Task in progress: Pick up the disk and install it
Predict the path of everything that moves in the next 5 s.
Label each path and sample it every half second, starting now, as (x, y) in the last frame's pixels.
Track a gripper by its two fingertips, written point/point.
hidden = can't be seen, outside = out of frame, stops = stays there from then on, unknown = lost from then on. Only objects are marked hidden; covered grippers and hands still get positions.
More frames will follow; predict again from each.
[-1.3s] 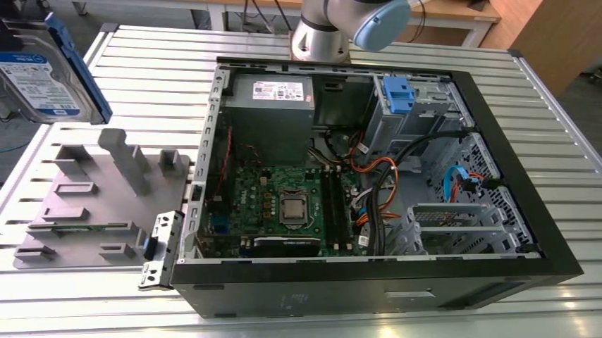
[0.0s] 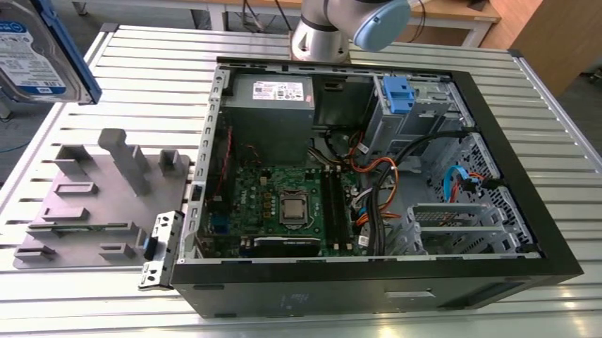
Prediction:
hard drive in blue caddy: (28, 50) (26, 45) (24, 41) (22, 37) (20, 33) (25, 31) (36, 31) (46, 31) (62, 32) (77, 32) (91, 32)
gripper: (7, 5)/outside outside outside outside outside outside outside outside outside outside outside

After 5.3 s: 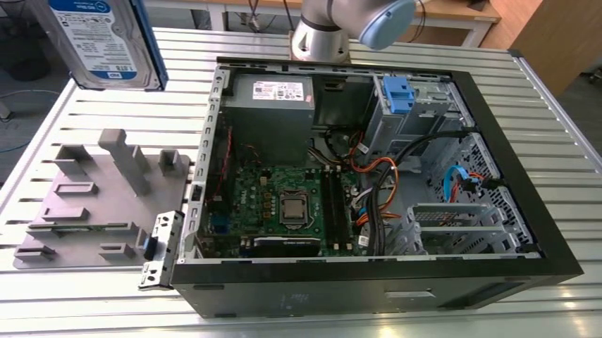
hard drive in blue caddy: (100, 33) (109, 33) (117, 33) (126, 34) (138, 34) (151, 34) (164, 35) (182, 36) (201, 37) (220, 38) (233, 38)
gripper: outside outside outside outside outside outside outside outside/(177, 1) outside/(199, 2) outside/(220, 4) outside/(236, 5)

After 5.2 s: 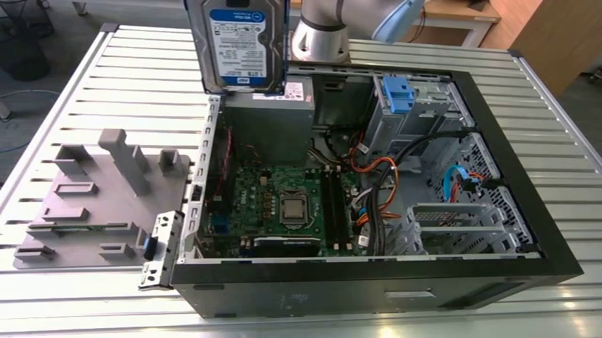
hard drive in blue caddy: (238, 38) (249, 38) (258, 39) (265, 39) (272, 40) (280, 40) (290, 41) (302, 42) (312, 42) (322, 43) (332, 43)
gripper: outside/(240, 5) outside/(252, 6) outside/(260, 6) outside/(266, 7) outside/(275, 7) outside/(285, 8) outside/(296, 9) outside/(308, 10) outside/(322, 11) (334, 0)/(337, 12) (346, 1)/(348, 12)

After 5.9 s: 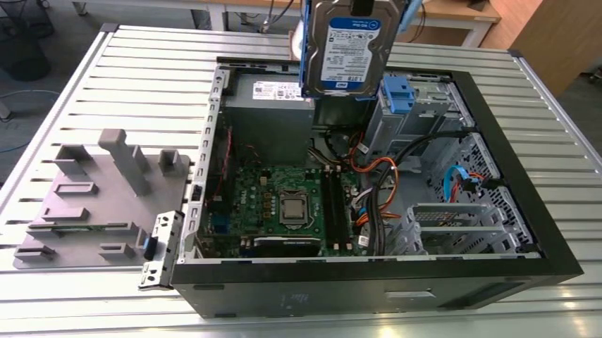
hard drive in blue caddy: (349, 44) (349, 44) (349, 45) (350, 46) (350, 49) (351, 54) (353, 59) (354, 65) (356, 72) (358, 79) (360, 86)
gripper: (357, 2)/(360, 13) (357, 2)/(360, 13) (357, 2)/(360, 13) (357, 3)/(361, 15) (358, 6)/(362, 18) (360, 11)/(363, 23) (361, 15)/(365, 28) (363, 22)/(367, 35) (365, 29)/(369, 43) (367, 36)/(372, 51) (370, 43)/(374, 58)

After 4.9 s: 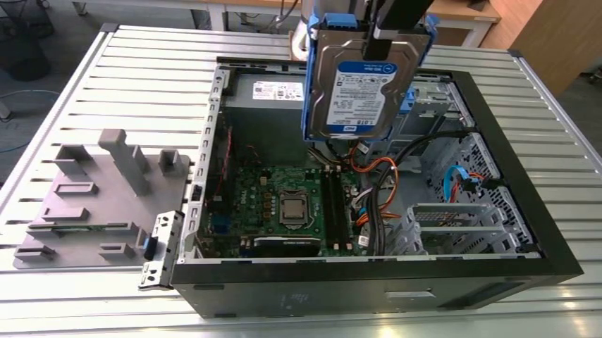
hard drive in blue caddy: (359, 84) (362, 93) (364, 100) (365, 107) (367, 114) (369, 121) (371, 128) (372, 135) (373, 141) (374, 143) (375, 146)
gripper: (369, 42)/(374, 57) (371, 48)/(376, 64) (373, 55)/(378, 71) (375, 62)/(380, 79) (378, 69)/(383, 87) (380, 76)/(385, 95) (382, 83)/(388, 103) (384, 89)/(390, 110) (385, 94)/(391, 115) (386, 98)/(393, 120) (387, 100)/(394, 122)

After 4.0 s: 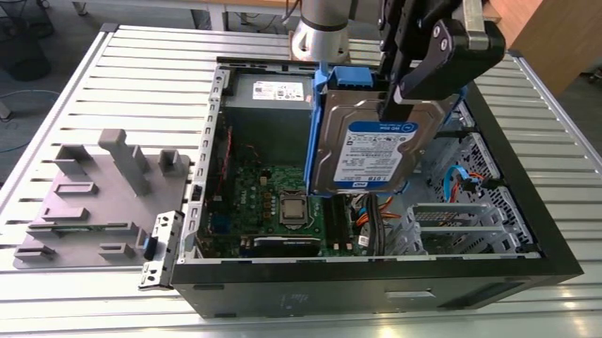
hard drive in blue caddy: (373, 141) (374, 143) (375, 146) (372, 147) (369, 147) (371, 147) (380, 147) (393, 148) (407, 149) (420, 149) (432, 150)
gripper: (385, 94)/(391, 115) (386, 98)/(393, 120) (387, 100)/(394, 122) (385, 100)/(392, 122) (381, 100)/(387, 122) (384, 100)/(390, 122) (394, 101)/(401, 123) (409, 102)/(417, 123) (424, 102)/(432, 124) (437, 103)/(446, 124) (451, 103)/(462, 125)

